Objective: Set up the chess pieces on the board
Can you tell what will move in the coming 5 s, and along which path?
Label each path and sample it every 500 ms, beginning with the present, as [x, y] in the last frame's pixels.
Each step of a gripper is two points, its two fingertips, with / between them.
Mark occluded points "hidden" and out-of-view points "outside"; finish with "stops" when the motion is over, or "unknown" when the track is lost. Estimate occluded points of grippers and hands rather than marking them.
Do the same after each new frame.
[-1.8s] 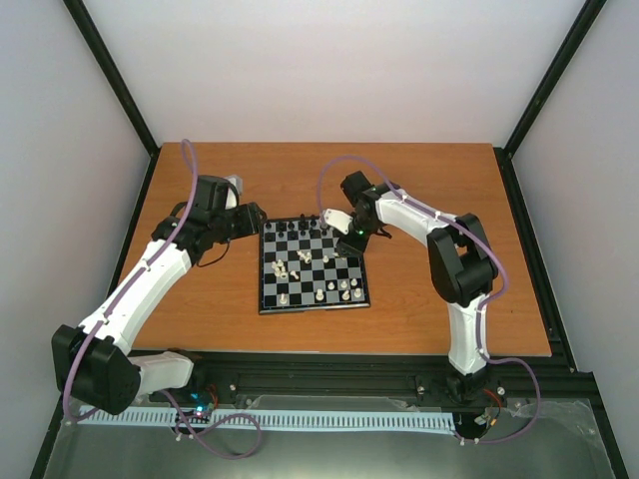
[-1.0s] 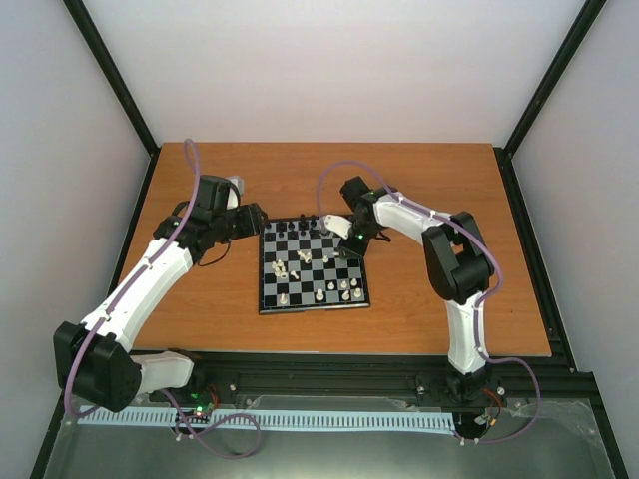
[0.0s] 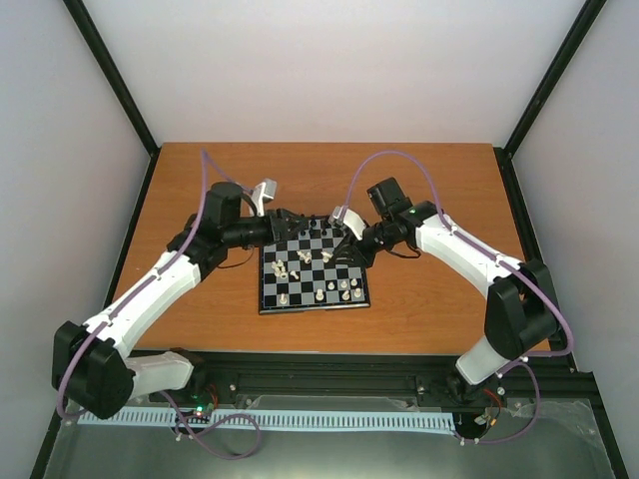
robot's left gripper: [298, 226]/[307, 222] [314, 246]/[323, 242] [322, 248]/[327, 245] [326, 253]/[334, 248] [328, 249]/[331, 248] [316, 245]/[319, 245] [325, 283]/[328, 285] [331, 289]/[335, 291] [333, 291]/[336, 293] [334, 290]/[338, 293] [332, 277]/[342, 284]
robot's right gripper: [332, 260]/[334, 256] [331, 259]/[332, 255] [331, 259]/[332, 254] [330, 258]/[332, 254] [330, 257]/[332, 252] [352, 241]/[362, 224] [370, 230]/[393, 213] [374, 227]/[398, 210] stops

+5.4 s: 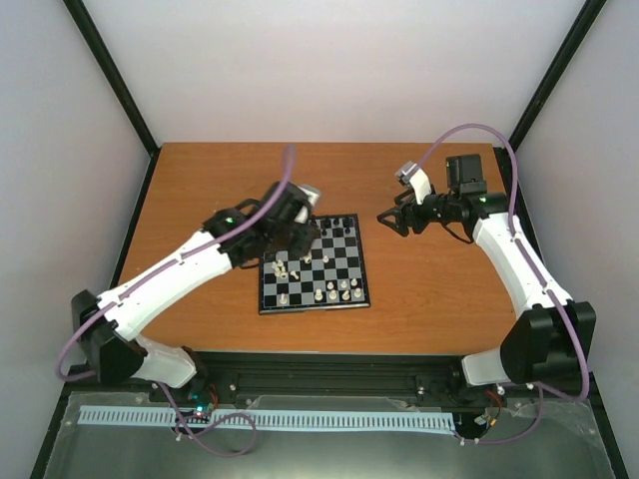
robot's left gripper: [296, 226]/[316, 234] [255, 222]/[276, 225] [240, 215]/[263, 216] stops
robot's right gripper: [379, 218]/[395, 202] [323, 257]/[326, 248] [308, 256]/[312, 248] [303, 259]/[306, 252] [304, 265]/[308, 255] [304, 268]/[309, 257] [305, 268]/[312, 255] [301, 265]/[305, 258] [301, 267]/[306, 259] [302, 266]/[306, 259] [308, 270]/[310, 265]

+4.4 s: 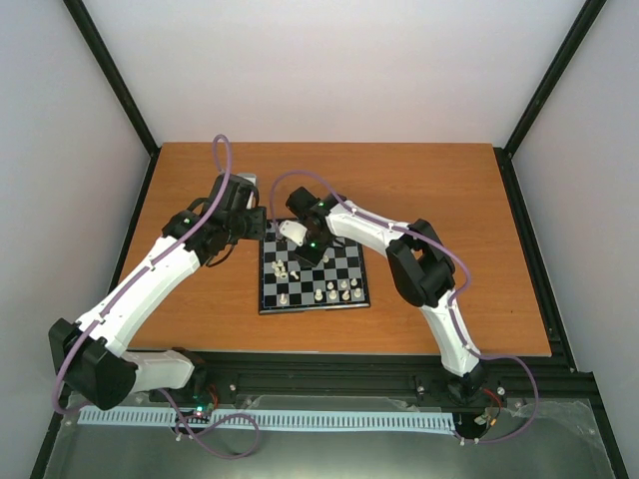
white chess queen: hidden [304, 255] [311, 247] [315, 241] [315, 242] [315, 243] [315, 243] hidden hidden hidden hidden
robot's left gripper: [241, 215]/[264, 217] [242, 216]/[265, 217] [273, 226]/[290, 223] [297, 240]/[307, 233] [310, 242]/[318, 235] [314, 241]/[319, 236] [313, 239]/[316, 237] [302, 254]/[306, 255] [305, 274]/[309, 276] [308, 278]/[312, 280] [308, 281]/[313, 283]
robot's right gripper: [302, 267]/[306, 259] [308, 272]/[311, 268] [316, 257]/[318, 252] [318, 250]/[320, 245] [317, 251]/[319, 246] [316, 251]/[318, 246] [317, 253]/[323, 241] [339, 238]/[348, 221] [349, 255]/[358, 239] stops

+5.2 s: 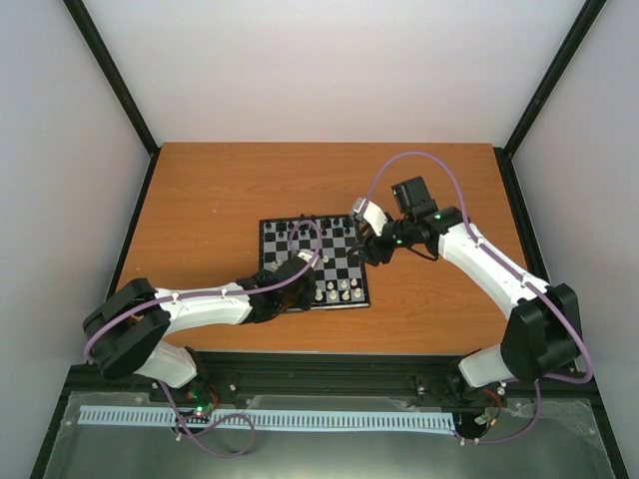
robot's left gripper: [308, 282]/[313, 284] [306, 283]/[314, 286] [307, 288]/[311, 290] [305, 290]/[312, 293] [300, 283]/[312, 288] [287, 222]/[310, 228] [251, 237]/[269, 238] [247, 233]/[266, 235] stops
robot's right gripper: [349, 254]/[358, 237] [348, 255]/[357, 238] [348, 255]/[357, 238] [349, 255]/[357, 239] [349, 256]/[357, 239] [349, 257]/[357, 240] [347, 253]/[355, 240] [328, 256]/[335, 243] [324, 259]/[330, 247] [323, 259]/[325, 255] [319, 270]/[320, 267]

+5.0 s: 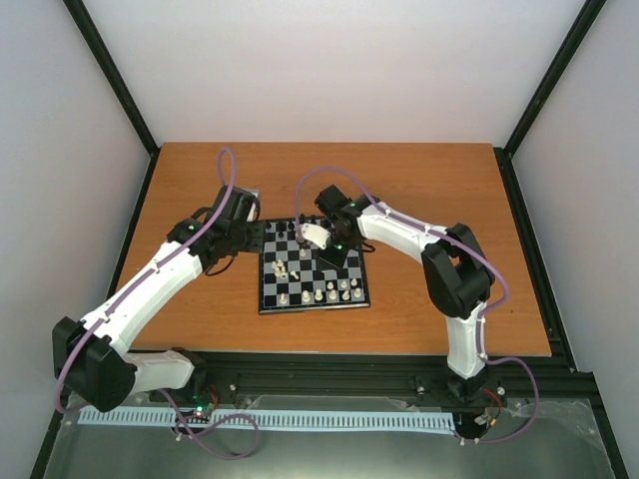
white chess pawn: hidden [323, 267] hidden hidden hidden [321, 285] stops
robot's left gripper: [246, 232]/[264, 234] [246, 233]/[264, 234] [246, 233]/[265, 234] [246, 233]/[265, 235] [247, 234]/[265, 235] [247, 234]/[266, 235] [247, 234]/[266, 236] [270, 249]/[283, 251] [296, 245]/[309, 249] stops
robot's right gripper: [319, 270]/[320, 267] [318, 270]/[323, 259] [322, 270]/[323, 268] [320, 274]/[320, 272] [319, 282]/[319, 280] [320, 286]/[320, 284] [322, 276]/[325, 266] [354, 258]/[360, 246] [350, 262]/[356, 250] stops

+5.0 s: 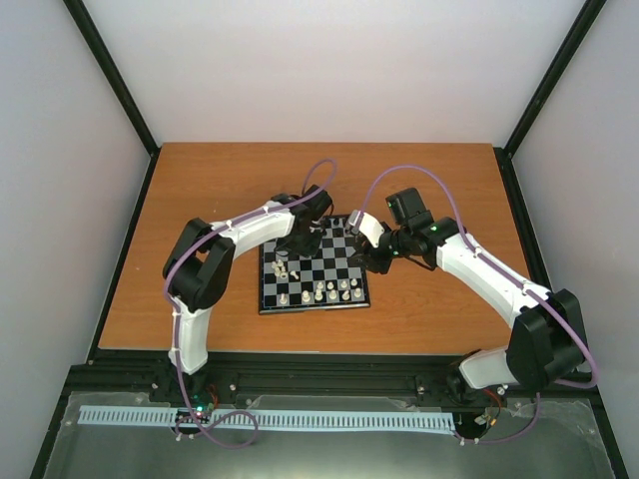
white chess pawn: [303, 253] hidden hidden hidden [306, 286] stops
robot's left gripper: [299, 250]/[305, 252] [300, 253]/[303, 254] [299, 277]/[302, 279] [302, 284]/[305, 285] [307, 283]/[310, 284] [308, 283]/[311, 285] [307, 285]/[312, 287] [304, 281]/[312, 285] [285, 247]/[299, 253] [266, 249]/[277, 251] [274, 261]/[282, 263]
robot's right gripper: [350, 261]/[355, 249] [350, 261]/[355, 249] [350, 261]/[356, 249] [350, 261]/[356, 249] [350, 262]/[355, 251] [350, 263]/[356, 251] [350, 263]/[355, 252] [350, 263]/[356, 252] [351, 258]/[357, 246] [345, 245]/[351, 233] [347, 253]/[353, 241]

